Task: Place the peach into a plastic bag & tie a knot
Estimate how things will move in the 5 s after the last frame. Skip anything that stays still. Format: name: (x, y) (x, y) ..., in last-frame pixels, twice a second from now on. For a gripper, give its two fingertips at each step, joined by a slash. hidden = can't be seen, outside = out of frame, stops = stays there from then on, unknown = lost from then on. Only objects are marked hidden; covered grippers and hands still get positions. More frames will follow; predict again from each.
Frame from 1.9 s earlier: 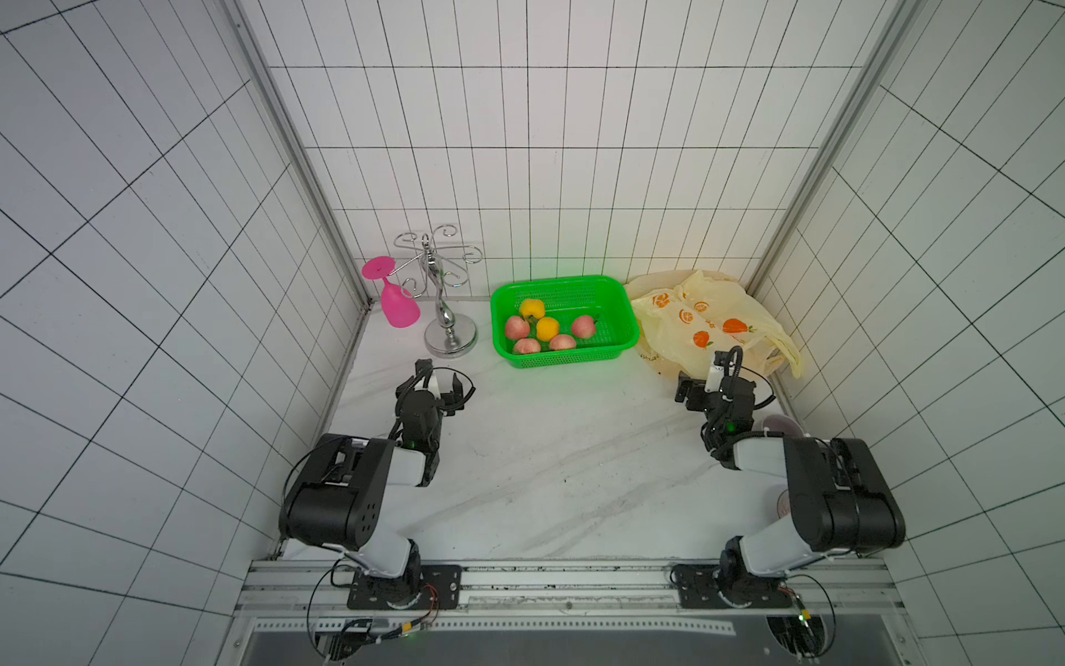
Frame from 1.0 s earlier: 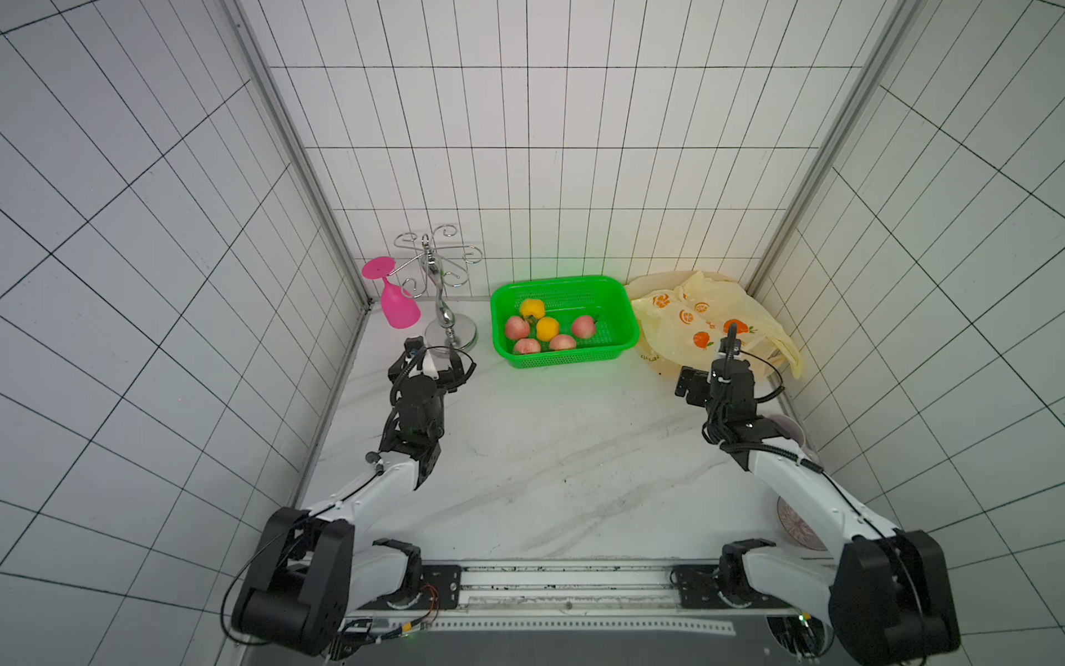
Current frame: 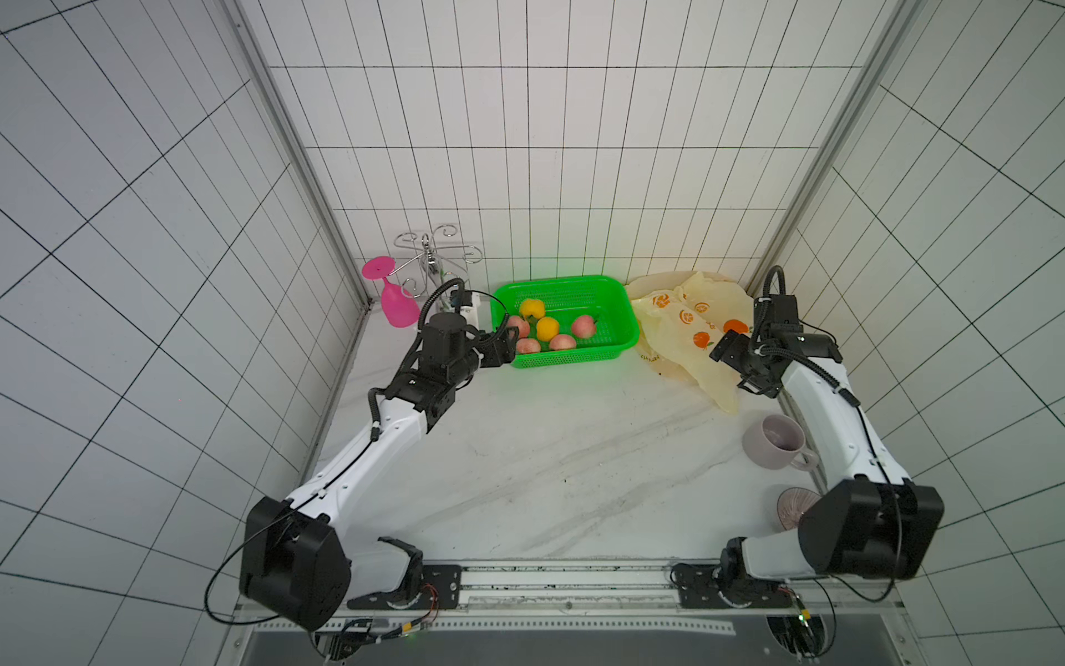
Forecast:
yellow printed plastic bag: (707, 331) (702, 330) (694, 327) (652, 338) (626, 347) (625, 348) (616, 358) (602, 376) (588, 393) (584, 392) (570, 369)
robot's left gripper: (486, 333)/(516, 330) (529, 345)/(560, 354) (536, 335)/(565, 350) (570, 347)/(604, 389) (529, 309)/(571, 341) (552, 300)/(584, 333) (565, 301)/(573, 308) (570, 331)/(571, 331) (539, 332)/(539, 332) (547, 330)/(547, 330) (532, 357)/(532, 357)
robot's right gripper: (719, 355)/(757, 380) (711, 370)/(725, 381) (704, 310)/(704, 310) (641, 286)/(642, 286) (627, 284)/(627, 284) (619, 284)/(619, 284) (608, 297)/(608, 298) (581, 317)/(581, 317) (568, 334)/(578, 338) (572, 371)/(572, 371) (592, 354)/(592, 354)

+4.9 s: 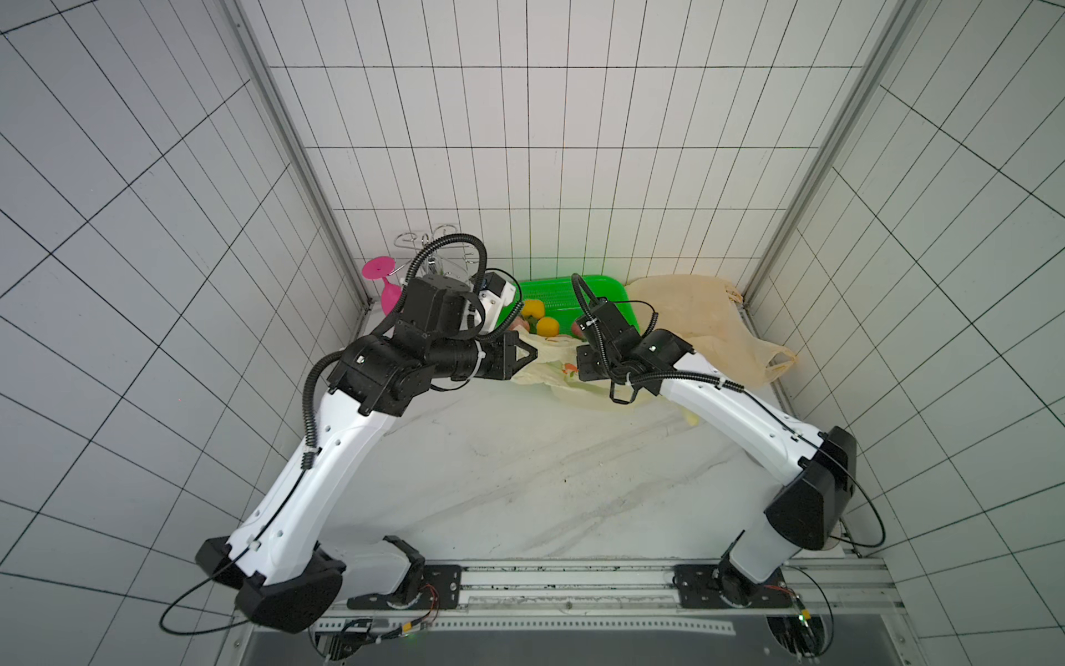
yellow printed plastic bag: (574, 366) (543, 388) (546, 410) (549, 429) stops
pink peach: (584, 326) hidden hidden (584, 326) (584, 326) hidden hidden (579, 327) (542, 427) (545, 437) (549, 446)
robot's left gripper: (535, 354)/(536, 354) (520, 345)/(520, 345) (509, 363)/(509, 363) (513, 405)/(513, 405) (513, 399)/(513, 399) (514, 397)/(514, 397) (512, 393)/(512, 393) (513, 383)/(513, 383) (512, 383)/(512, 383) (511, 398)/(511, 398) (503, 412)/(503, 412)
robot's right gripper: (592, 359)/(592, 359) (549, 377)/(549, 377) (537, 400)/(539, 400) (566, 328)/(574, 330) (574, 332)/(605, 336) (571, 332)/(596, 335) (575, 313)/(592, 315) (571, 338)/(590, 339) (543, 442)/(559, 438) (544, 468)/(575, 453) (560, 380)/(580, 379)

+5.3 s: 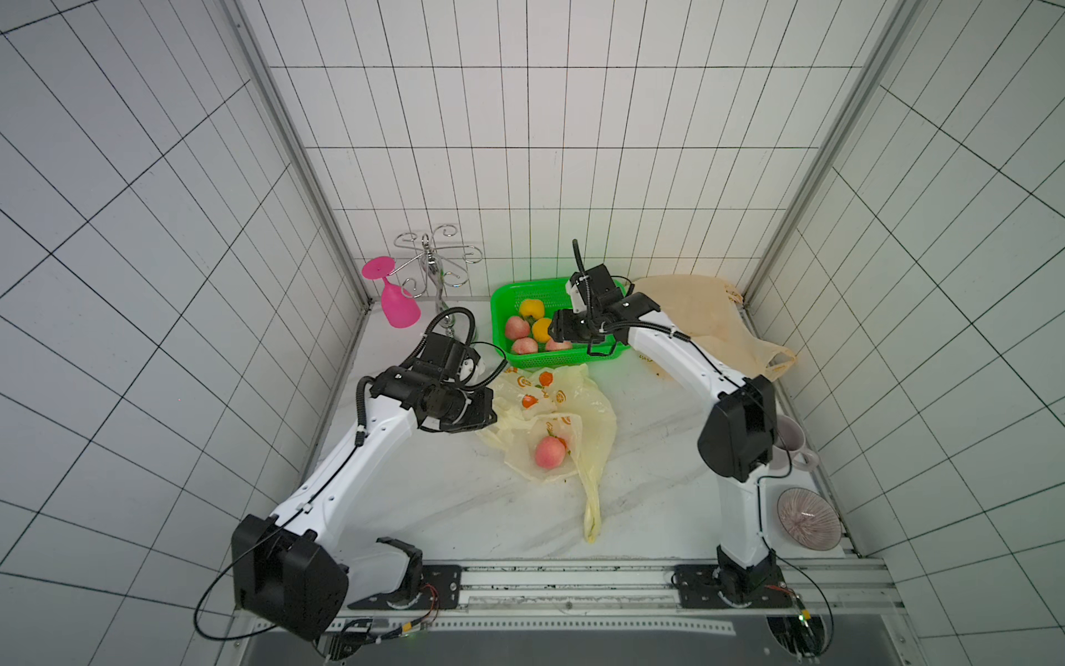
pink peach: (551, 451) (551, 451) (551, 451) (551, 448) (551, 443) (537, 438) (528, 439) (550, 433) (559, 430) stops
pink peach: (559, 346) (558, 342) (561, 322) (572, 318) (567, 426) hidden (522, 420) (531, 417) (534, 417) (533, 423) (532, 426)
robot's left gripper: (496, 420)/(496, 420) (501, 419)/(501, 419) (503, 416)/(504, 416) (507, 403)/(507, 403) (511, 394)/(512, 394) (520, 408)/(520, 408) (507, 400)/(507, 400) (497, 396)/(498, 396) (496, 401)/(496, 401) (501, 416)/(501, 416) (505, 418)/(505, 418)
robot's right gripper: (549, 331)/(571, 333) (538, 338)/(566, 337) (544, 322)/(565, 321) (551, 303)/(573, 304) (543, 421)/(566, 414) (510, 414)/(533, 406) (503, 423)/(537, 409) (545, 380)/(564, 375) (549, 320)/(578, 323) (537, 330)/(567, 330) (537, 326)/(557, 327)

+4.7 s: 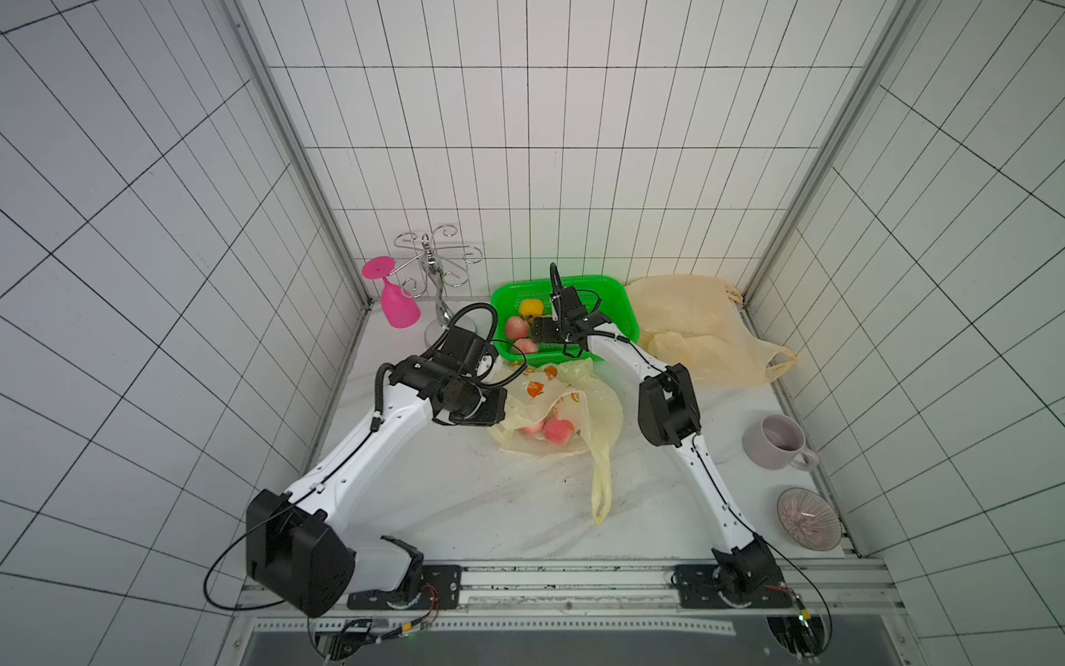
yellow printed plastic bag: (561, 411) (561, 412) (562, 411) (565, 408) (567, 408) (567, 408) (567, 406) (564, 403) (561, 382) (579, 380) (586, 405)
pink peach: (559, 430) (559, 430) (559, 430) (560, 430) (564, 432) (569, 429) (567, 427) (564, 428) (574, 417) (582, 421) (582, 448)
pink peach: (532, 426) (532, 426) (533, 420) (538, 413) (538, 411) (540, 407) (546, 405) (546, 405) hidden hidden hidden
yellow peach: (546, 328) (551, 309) (557, 329) (556, 408) (547, 408) (553, 408) (552, 406) (551, 406) (555, 404) (560, 416) (556, 443)
robot's left gripper: (503, 417)/(504, 417) (505, 418)/(505, 418) (511, 392)/(511, 392) (519, 379)/(519, 379) (526, 383)/(527, 383) (523, 381)/(523, 381) (525, 370)/(525, 370) (527, 365)/(527, 365) (498, 328)/(498, 328) (504, 324)/(504, 324) (523, 348)/(523, 348)
robot's right gripper: (535, 329)/(564, 330) (538, 318)/(556, 318) (560, 297)/(579, 300) (548, 434)/(568, 425) (536, 413)/(562, 406) (555, 412)/(588, 402) (616, 438)/(649, 439) (602, 477)/(618, 482) (635, 410)/(636, 411) (648, 363)/(648, 363) (652, 369)/(663, 376)

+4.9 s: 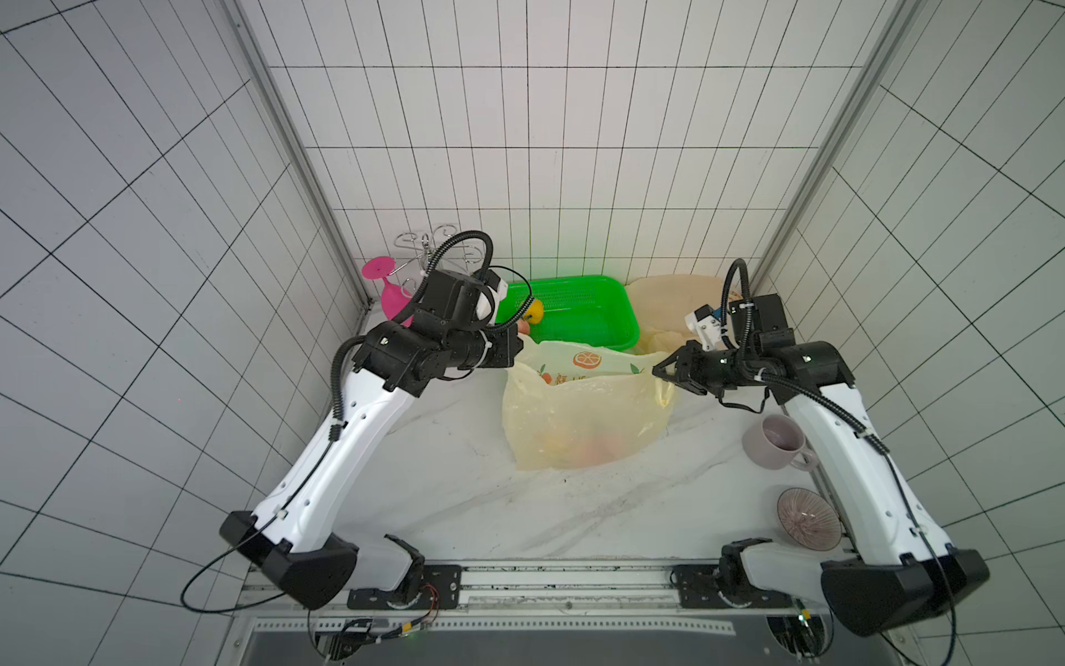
yellow printed plastic bag: (586, 406) (587, 402) (589, 400) (592, 397) (584, 396) (577, 399) (572, 396) (569, 392) stops
pink peach: (582, 448) (582, 448) (582, 446) (582, 442) (577, 441) (571, 443) (568, 440) (565, 436) (562, 433) stops
yellow peach: (556, 443) (556, 443) (556, 442) (556, 438) (550, 438) (545, 439) (541, 436) (537, 433) (532, 431) stops
robot's left gripper: (521, 346)/(521, 346) (526, 338)/(526, 338) (527, 333)/(527, 333) (529, 329)/(530, 329) (520, 330)/(521, 330) (516, 325)/(516, 325) (511, 312)/(524, 306) (489, 305)/(517, 320) (523, 328)/(540, 351) (556, 340)/(560, 351) (555, 341)/(555, 341)
robot's right gripper: (653, 371)/(659, 375) (655, 336)/(691, 334) (544, 342)/(570, 332) (520, 328)/(535, 316) (517, 354)/(530, 347) (521, 377)/(533, 366) (529, 378)/(529, 378) (546, 368)/(546, 368) stops

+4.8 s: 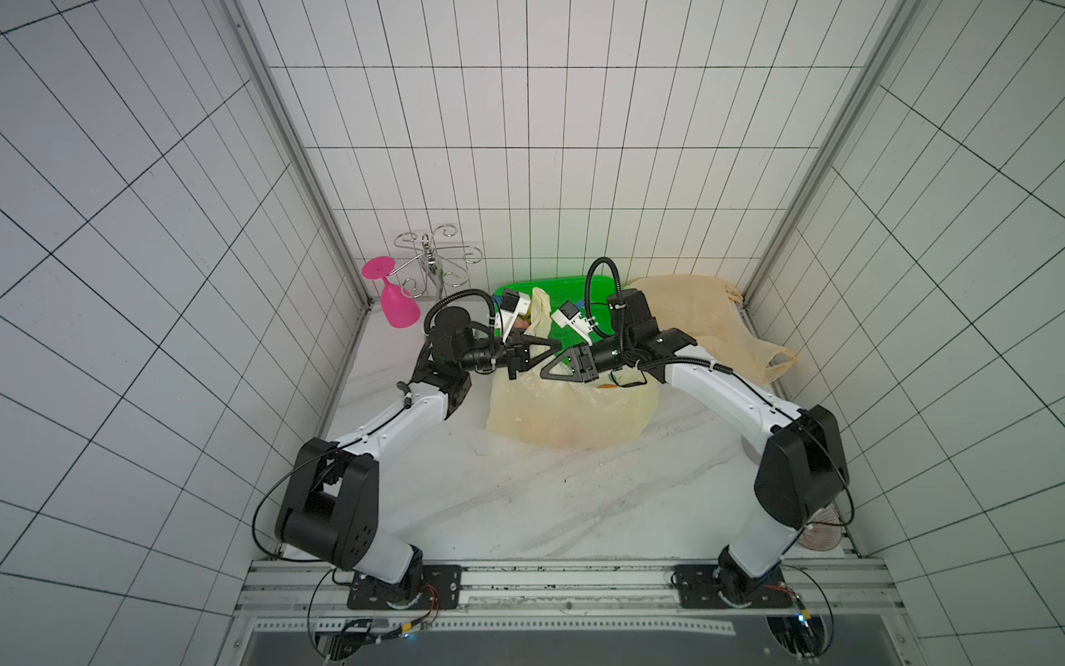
yellow printed plastic bag: (567, 391) (562, 391) (558, 390) (554, 388) (543, 388) (538, 389) (540, 391) (541, 391) (541, 390) (541, 388) (557, 380)
robot's left gripper: (561, 344)/(561, 346) (542, 342)/(542, 343) (528, 339)/(528, 339) (528, 337)/(528, 337) (505, 335)/(505, 335) (507, 339)/(507, 339) (515, 337)/(515, 337) (517, 339)/(517, 339) (519, 340)/(519, 340) (521, 339)/(521, 339) (539, 351)/(539, 351)
robot's right gripper: (540, 375)/(540, 375) (555, 360)/(564, 357) (661, 348)/(687, 345) (642, 398)/(668, 391) (643, 392)/(668, 378) (645, 377)/(672, 365) (612, 384)/(631, 366) (613, 370)/(624, 353) (609, 357)/(612, 346) (597, 356)/(600, 344) (605, 333)/(605, 333)

